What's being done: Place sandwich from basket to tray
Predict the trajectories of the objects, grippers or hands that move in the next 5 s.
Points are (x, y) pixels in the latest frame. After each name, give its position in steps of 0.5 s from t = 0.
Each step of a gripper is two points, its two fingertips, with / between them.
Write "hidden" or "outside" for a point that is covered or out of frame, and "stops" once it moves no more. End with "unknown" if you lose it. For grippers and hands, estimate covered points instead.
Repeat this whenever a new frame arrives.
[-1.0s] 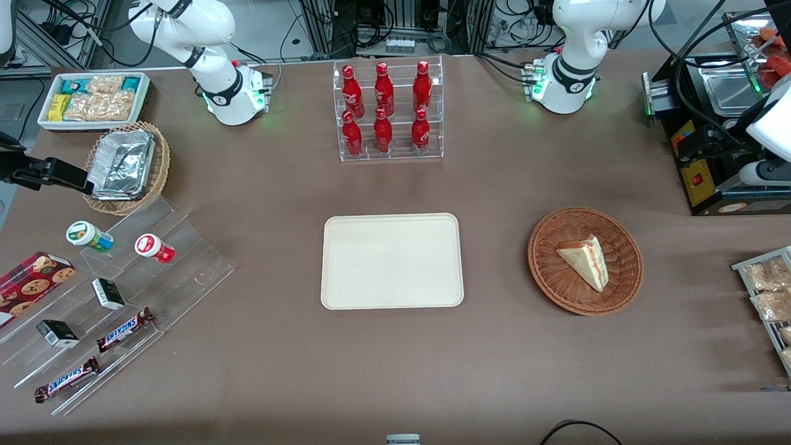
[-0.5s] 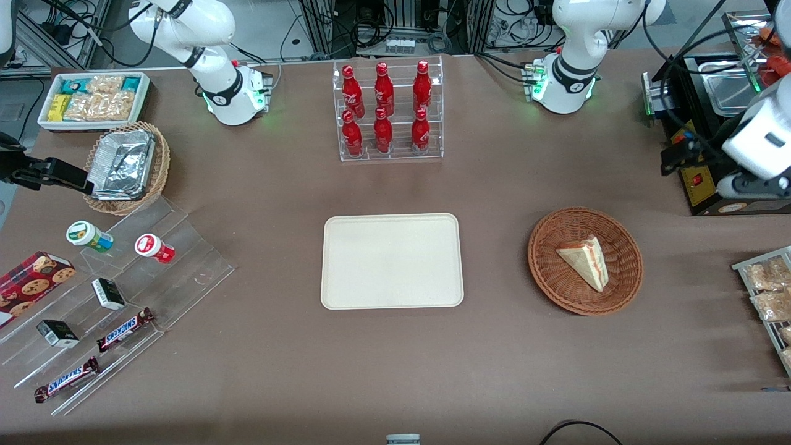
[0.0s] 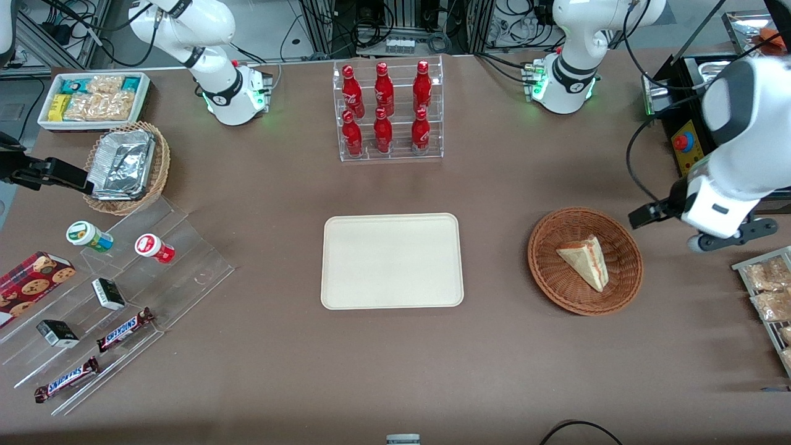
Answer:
triangular sandwich: (586, 262) (586, 262) (586, 262) (586, 262) (585, 263) (583, 264) (574, 262) (538, 252) (473, 251) (425, 259) (405, 260)
gripper: (634, 225)/(674, 213) (609, 249)/(636, 228) (599, 254)/(621, 231) (589, 257)/(611, 235) (581, 256)/(603, 235) (578, 255)/(588, 244) (576, 251)/(580, 247) (539, 234)/(546, 230) (462, 226)/(468, 224) (415, 235)/(421, 233) (393, 242)/(398, 241)

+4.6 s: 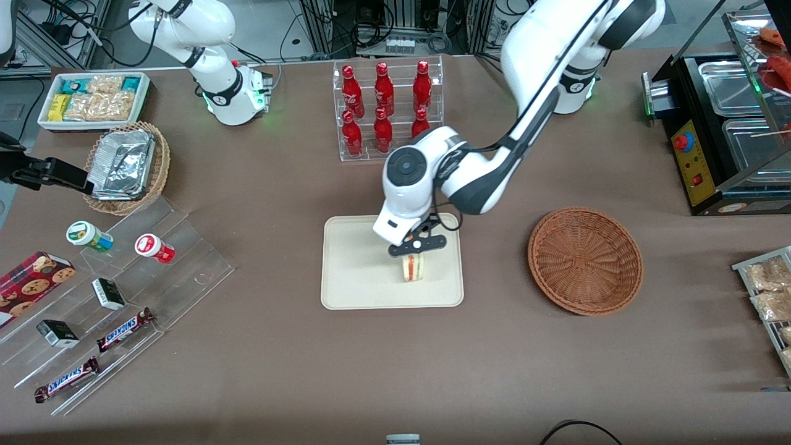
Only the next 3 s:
triangular sandwich: (413, 261) (402, 260) (391, 258) stops
gripper: (408, 237)/(414, 236) (390, 243)/(396, 242) (381, 243)/(403, 240) (395, 246)/(432, 236) (471, 216)/(515, 203) (582, 184)/(633, 177) (663, 168)/(717, 164)

